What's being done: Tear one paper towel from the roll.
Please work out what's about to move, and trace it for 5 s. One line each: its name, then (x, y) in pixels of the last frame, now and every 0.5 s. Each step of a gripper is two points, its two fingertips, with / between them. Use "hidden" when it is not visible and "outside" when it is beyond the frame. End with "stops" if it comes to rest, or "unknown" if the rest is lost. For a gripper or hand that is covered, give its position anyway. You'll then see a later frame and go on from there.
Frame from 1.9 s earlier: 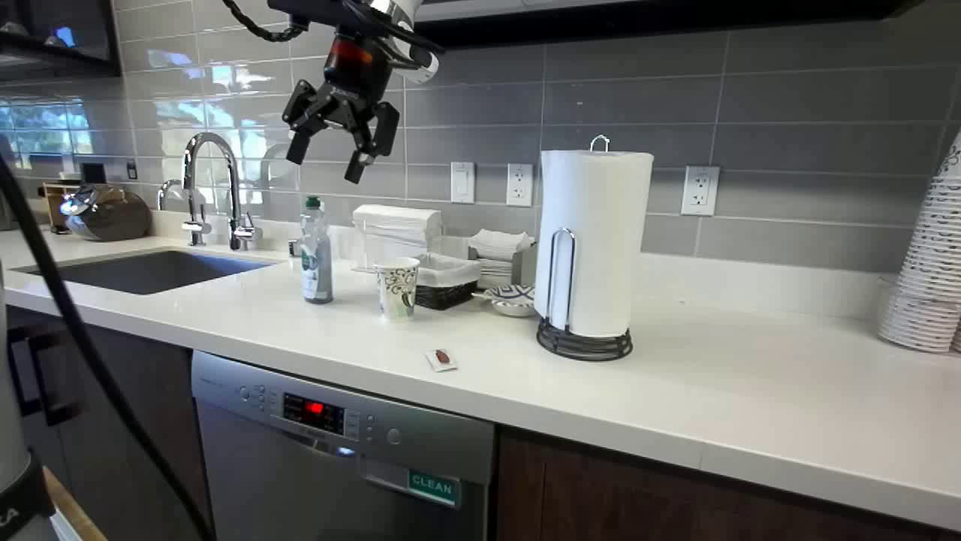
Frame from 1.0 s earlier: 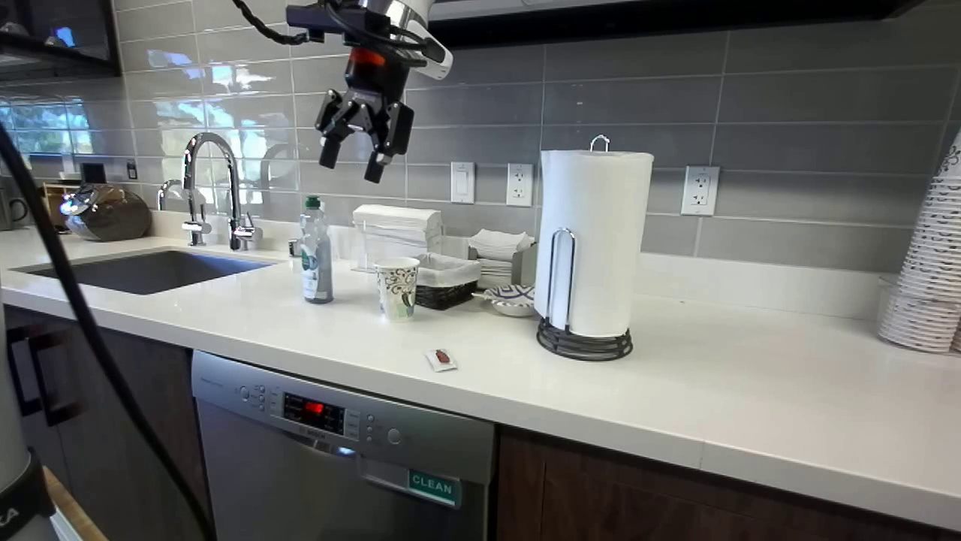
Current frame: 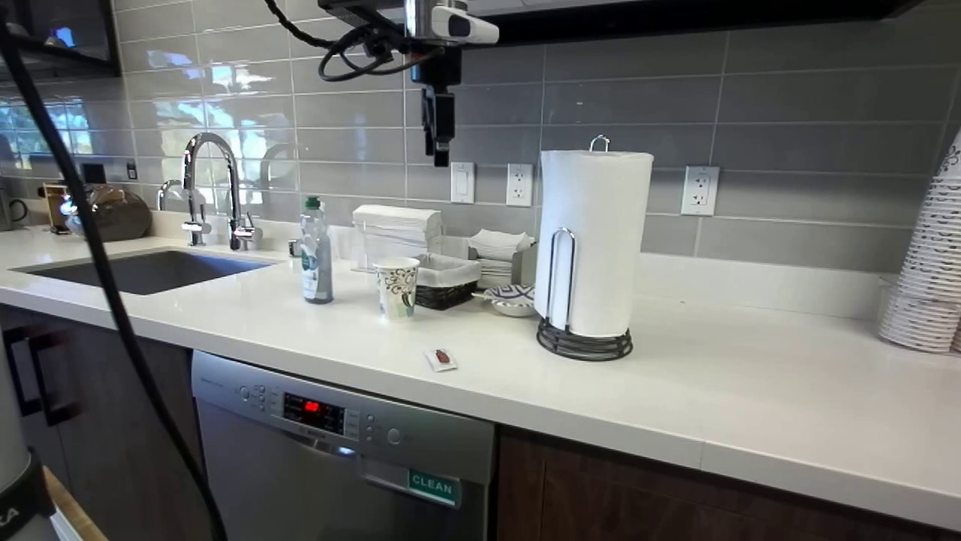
gripper: (442, 167)/(432, 157) (485, 159)/(486, 145) (499, 155)/(504, 142) (540, 160)/(553, 144) (545, 163)/(558, 148) (544, 168)/(555, 155) (544, 172)/(552, 160) (545, 170)/(548, 166) (538, 174)/(538, 174) (544, 168)/(545, 168) (561, 160)/(561, 159)

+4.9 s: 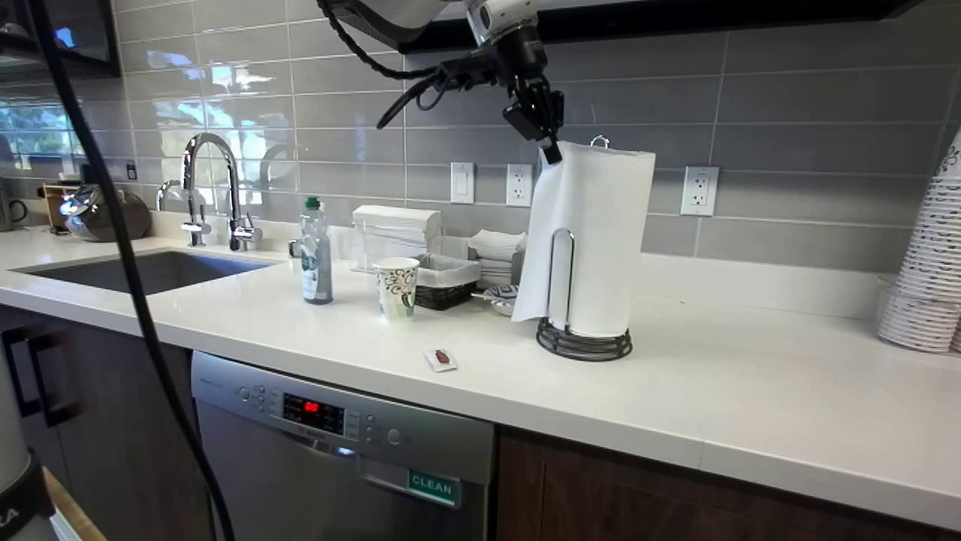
white paper towel sheet: (574, 239) (579, 232) (593, 227) (603, 226) (608, 232) (611, 239) (612, 247) (605, 253) (602, 261) (604, 271) (603, 281)
gripper: (559, 160)/(559, 160) (572, 155)/(573, 155) (590, 143)/(591, 143) (623, 136)/(624, 136) (631, 139)/(631, 139) (627, 159)/(628, 159) (602, 192)/(603, 192) (571, 234)/(571, 234) (546, 267)/(546, 268) (547, 289)/(547, 289) (541, 303)/(541, 303)

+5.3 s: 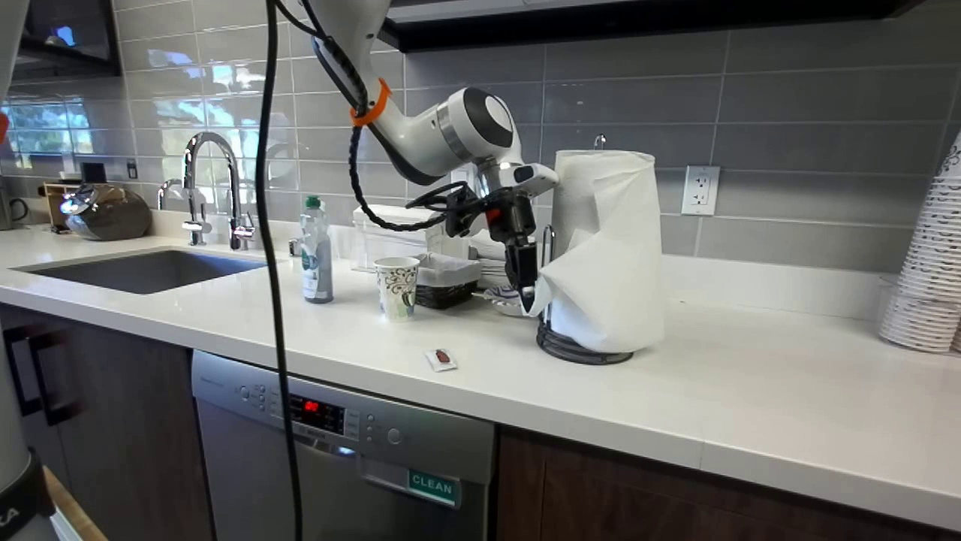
white paper towel sheet: (601, 289) (593, 296) (585, 302) (579, 305) (561, 298) (538, 289) (502, 280) (490, 274) (485, 257) (484, 250) (477, 246)
gripper: (534, 311)/(534, 312) (531, 319)/(530, 319) (528, 332)/(527, 332) (532, 327)/(532, 327) (519, 284)/(518, 284) (483, 255)/(483, 255) (465, 241)/(465, 241) (455, 222)/(455, 221) (462, 202)/(461, 202) (463, 202)/(463, 202) (453, 197)/(453, 197)

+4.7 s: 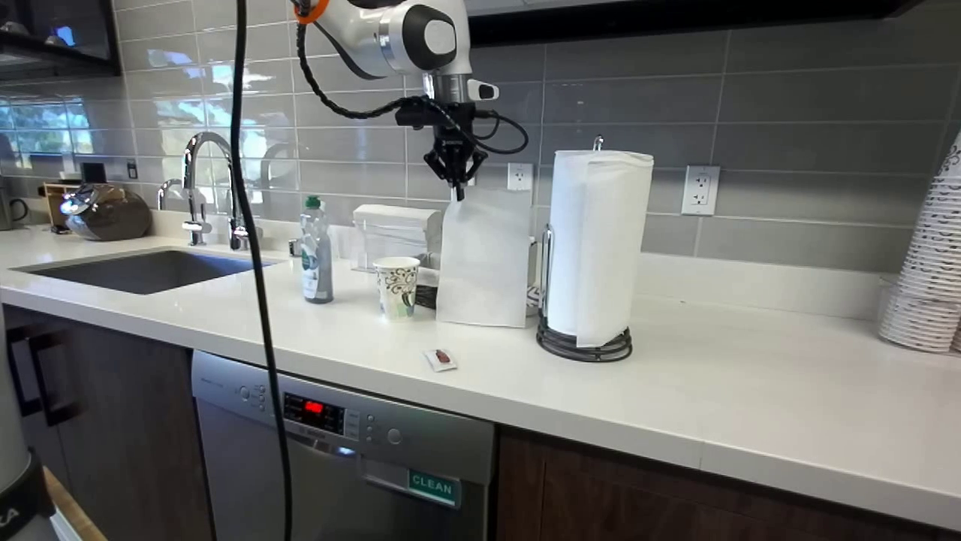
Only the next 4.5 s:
white paper towel sheet: (485, 251) (474, 243) (448, 241) (432, 247) (432, 250) (436, 262) stops
gripper: (460, 201)/(460, 200) (446, 197)/(445, 197) (408, 208)/(408, 208) (392, 218)/(391, 218) (400, 211)/(381, 209) (412, 190)/(374, 184) (427, 185)/(388, 183) (458, 189)/(421, 195) (436, 185)/(399, 189) (370, 133)/(335, 137)

